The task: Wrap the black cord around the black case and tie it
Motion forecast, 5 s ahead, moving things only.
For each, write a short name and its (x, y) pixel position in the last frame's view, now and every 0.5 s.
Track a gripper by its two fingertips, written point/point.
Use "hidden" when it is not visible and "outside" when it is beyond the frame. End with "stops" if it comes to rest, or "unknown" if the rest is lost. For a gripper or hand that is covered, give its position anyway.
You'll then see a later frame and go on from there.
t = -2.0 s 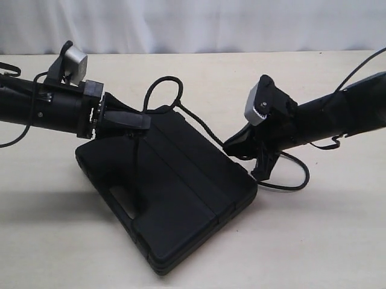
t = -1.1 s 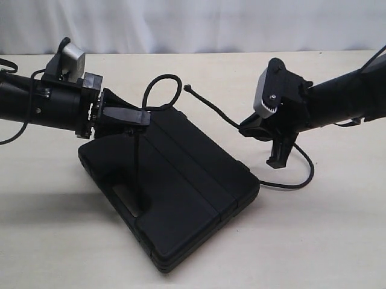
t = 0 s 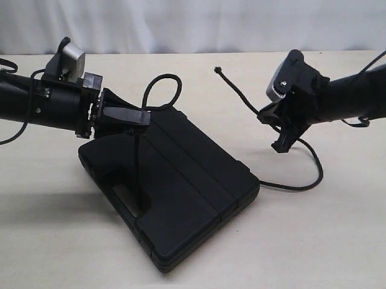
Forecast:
black plastic case: (168, 182) (168, 182) (168, 182) (168, 182) (168, 182) (168, 182) (170, 181) (175, 176) (177, 175) stops
black cord: (217, 137) (217, 139) (234, 146) (225, 141) (227, 129) (216, 123) (217, 131) (214, 130) (216, 133) stops
robot's left gripper: (150, 126)/(153, 122) (150, 126)/(153, 122) (150, 126)/(153, 122) (150, 127)/(152, 123) (150, 127)/(152, 123) (150, 127)/(152, 123) (150, 127)/(152, 123) (141, 106)/(143, 99) (169, 104)/(171, 97) (173, 101)/(175, 94) (174, 102)/(176, 94)
robot's right gripper: (258, 119)/(259, 117) (263, 125)/(263, 123) (322, 137)/(322, 135) (257, 94)/(257, 92) (379, 105)/(380, 103) (269, 48)/(271, 45) (270, 101)/(270, 98) (265, 110)/(264, 107) (246, 120)/(246, 117) (254, 120)/(254, 117) (242, 131)/(241, 129)

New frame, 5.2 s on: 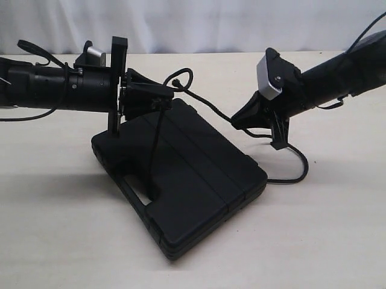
black cord: (214, 135) (200, 129) (196, 125) (194, 126) (194, 125) (195, 125) stops
robot's left gripper: (174, 102)/(176, 94) (174, 102)/(176, 94) (170, 114)/(180, 96) (137, 100)/(147, 78) (151, 67)/(161, 63) (149, 58)/(149, 58) (144, 28)/(145, 28) (126, 66)/(130, 64) (133, 54)/(146, 40) (148, 53)/(149, 52) (156, 51)/(156, 50)
robot's right gripper: (232, 125)/(232, 123) (197, 113)/(197, 110) (186, 104)/(186, 102) (185, 104)/(186, 102) (185, 104)/(186, 102) (185, 104)/(186, 102) (184, 100)/(185, 98) stops

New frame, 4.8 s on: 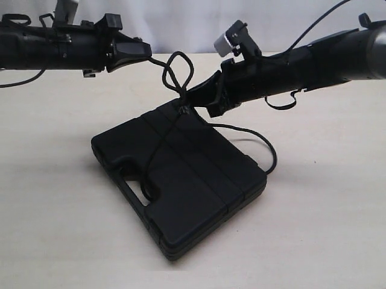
black plastic case: (179, 174) (179, 174) (179, 174) (179, 174) (179, 174) (179, 174) (179, 174) (180, 174) (180, 175) (153, 163) (142, 159)
black cord: (196, 124) (194, 120) (209, 122) (209, 122) (210, 120) (213, 117) (213, 117) (213, 117) (212, 117) (223, 139) (227, 150)
robot's left gripper: (153, 52)/(153, 51) (162, 27)/(162, 27) (199, 3)/(199, 2) (201, 4)/(202, 3) (184, 7)/outside (80, 151)/(104, 147) (93, 188)/(121, 176) (109, 184)/(132, 167) (122, 178)/(131, 170) (86, 149)/(94, 140) (86, 153)/(94, 145)
robot's right gripper: (183, 99)/(184, 98) (202, 105)/(213, 100) (196, 66)/(207, 43) (199, 77)/(205, 65) (203, 69)/(204, 67) (217, 42)/(219, 41) (214, 46)/(216, 45) (214, 46)/(216, 45) (221, 31)/(223, 31) (385, 23)/outside outside

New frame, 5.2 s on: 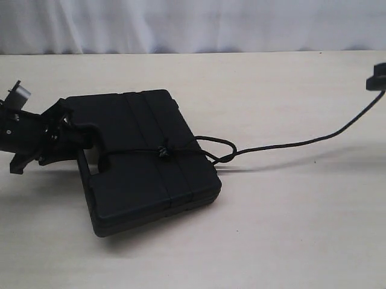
black plastic case: (141, 160) (143, 164) (144, 169) (145, 167) (151, 161) (155, 160) (156, 157) stops
black cord: (228, 152) (228, 159) (228, 167) (228, 163) (229, 145) stops
robot's left gripper: (86, 153)/(94, 144) (87, 153)/(95, 144) (87, 158)/(96, 150) (88, 158)/(96, 151) (95, 161)/(103, 155) (89, 141)/(102, 136) (92, 125)/(105, 122) (36, 113)/(36, 113) outside outside outside
robot's right gripper: (365, 84)/outside (291, 94)/(305, 77) (261, 176)/(258, 156) (248, 173)/(248, 170) (277, 137)/(278, 136) (256, 139)/(258, 139) (253, 135)/(274, 132) (308, 102)/(310, 101) (349, 51)/(353, 49) outside outside

